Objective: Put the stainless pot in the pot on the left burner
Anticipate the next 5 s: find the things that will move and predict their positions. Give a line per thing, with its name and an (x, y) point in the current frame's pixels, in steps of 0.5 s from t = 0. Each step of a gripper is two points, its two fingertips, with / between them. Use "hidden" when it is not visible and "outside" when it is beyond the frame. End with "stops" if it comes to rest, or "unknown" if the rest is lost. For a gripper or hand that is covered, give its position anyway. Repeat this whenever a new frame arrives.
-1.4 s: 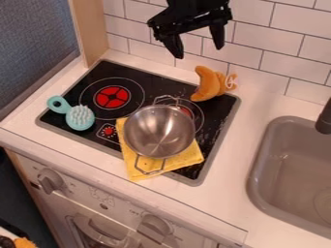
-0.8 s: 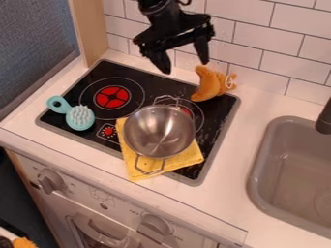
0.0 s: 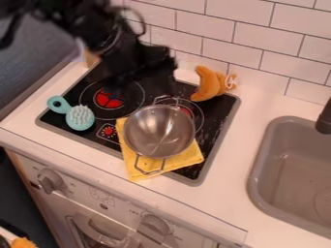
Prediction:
stainless steel pot: (159, 132) (159, 132) (159, 132) (159, 132) (163, 135) (164, 120) (137, 86) (115, 69) (106, 70) (107, 66) (109, 65)
black robot gripper: (123, 104)/(170, 95) (112, 126)/(158, 115) (102, 149)/(147, 134) (114, 148)/(144, 141) (132, 148)/(140, 146) (131, 136)/(139, 134) (108, 103)/(115, 100) (89, 87)/(95, 83) (83, 87)/(89, 84) (87, 85)/(94, 81) (87, 86)/(104, 72)

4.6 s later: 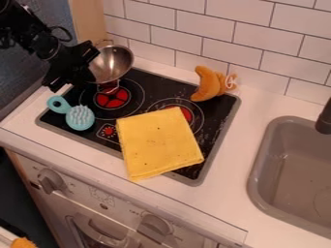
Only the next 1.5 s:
black robot gripper: (87, 84)/(95, 81) (85, 87)/(104, 73) (80, 82)/(106, 64) (78, 59)/(107, 38)

